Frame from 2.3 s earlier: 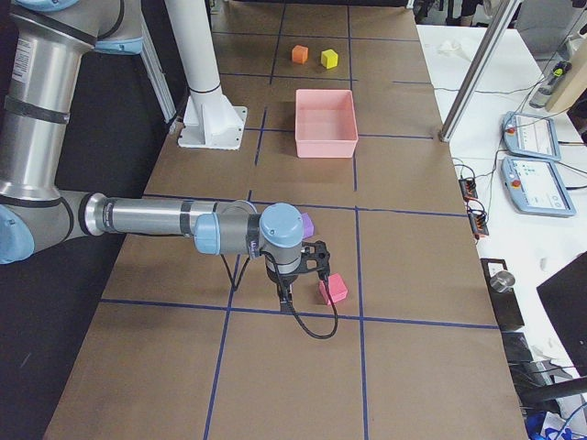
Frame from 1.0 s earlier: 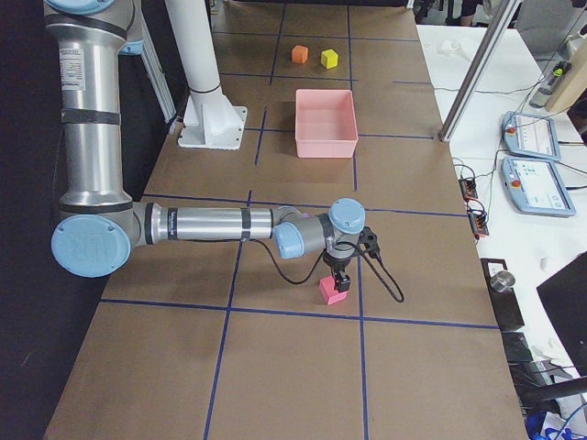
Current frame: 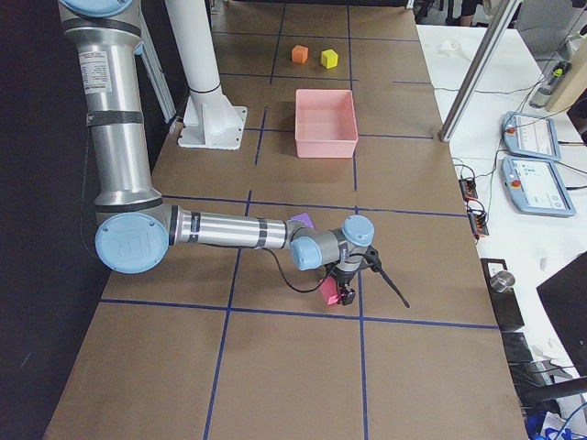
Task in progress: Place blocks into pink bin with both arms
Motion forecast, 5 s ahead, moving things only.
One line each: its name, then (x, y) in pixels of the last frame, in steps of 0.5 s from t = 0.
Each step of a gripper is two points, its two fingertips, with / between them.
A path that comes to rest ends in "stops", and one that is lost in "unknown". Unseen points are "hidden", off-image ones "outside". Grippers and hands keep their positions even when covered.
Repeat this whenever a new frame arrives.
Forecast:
pinkish-red block: (332, 290) (340, 253) (342, 219) (332, 186) (323, 154) (316, 133) stops
robot's left gripper: outside outside outside outside outside outside (335, 6)/(331, 13) (327, 26)/(329, 33) (325, 43)/(331, 51) (325, 50)/(331, 59) (322, 54)/(327, 63)
robot's right gripper: (328, 278)/(340, 301) (336, 265)/(344, 281) (346, 191)/(350, 206) (330, 132)/(329, 144) (319, 115)/(315, 125) (323, 109)/(319, 124) (338, 118)/(337, 134) (356, 143)/(360, 161) (364, 173)/(375, 194) (362, 184)/(374, 206) (360, 190)/(371, 212)

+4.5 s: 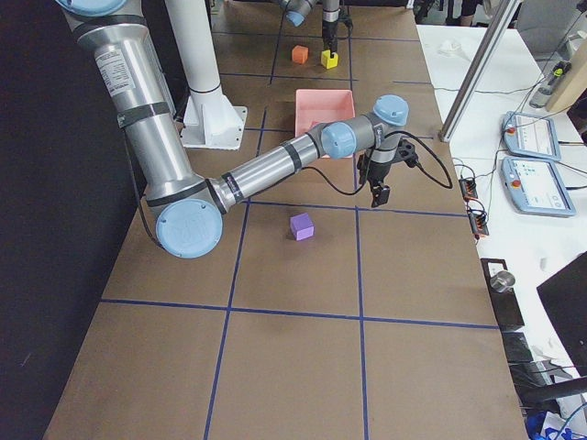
purple block: (302, 226) (302, 226) (302, 226) (302, 226) (302, 226) (302, 226) (302, 226) (302, 226) (302, 225) (303, 225) (310, 204)
yellow block: (329, 59) (331, 58) (332, 58) (333, 60) (335, 68) (337, 76) (323, 96) (315, 109) stops
robot's left gripper: (325, 50)/(331, 59) (322, 54)/(327, 63) (321, 58)/(326, 66) (331, 56)/(334, 61) (342, 55)/(344, 59) (331, 78)/(331, 83) (321, 85)/(320, 94) stops
robot's right gripper: (362, 184)/(374, 206) (360, 190)/(371, 212) (357, 193)/(368, 214) (353, 194)/(364, 216) (339, 209)/(351, 233) (325, 220)/(334, 245) (321, 208)/(329, 232) (311, 206)/(318, 228) (300, 212)/(308, 232) (296, 221)/(302, 236) (301, 205)/(306, 218)

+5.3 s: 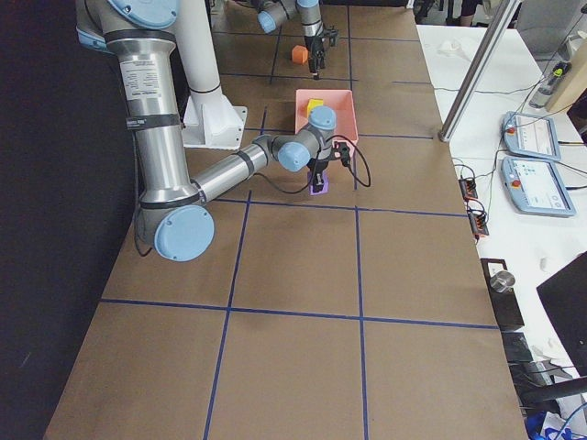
purple block: (318, 183) (327, 136) (332, 126) (336, 136) (336, 136) (336, 136) (336, 136) (336, 136) (336, 136) hidden hidden
robot's left gripper: (323, 70)/(317, 80) (328, 45)/(320, 54) (324, 31)/(314, 38) (316, 33)/(308, 40) (308, 44)/(301, 51) (302, 51)/(295, 57) (299, 55)/(295, 59) (302, 55)/(298, 59) (316, 56)/(312, 60) (326, 64)/(323, 69) (328, 87)/(326, 94)
robot's right gripper: (313, 177)/(316, 190) (327, 129)/(326, 141) (326, 110)/(322, 120) (325, 108)/(320, 122) (324, 111)/(320, 126) (324, 114)/(319, 129) (324, 116)/(319, 131) (327, 113)/(323, 129) (331, 120)/(330, 136) (337, 136)/(340, 154) (340, 156)/(346, 175)

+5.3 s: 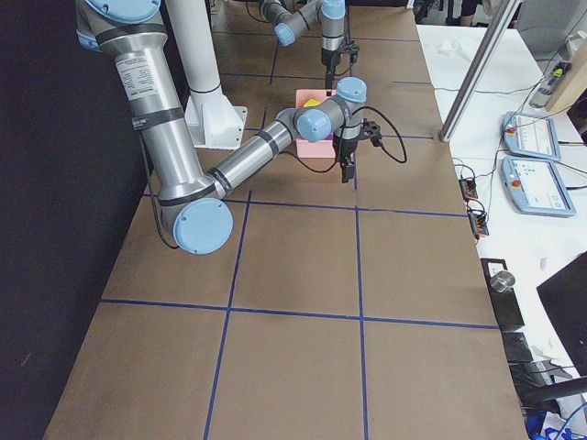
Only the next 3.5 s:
robot's left gripper: (331, 85)/(329, 96) (336, 62)/(331, 73) (349, 28)/(341, 37) outside/(337, 6) outside outside stops
robot's right gripper: (338, 163)/(345, 182) (337, 188)/(347, 209) (322, 230)/(336, 255) (299, 263)/(307, 293) (294, 269)/(299, 301) stops

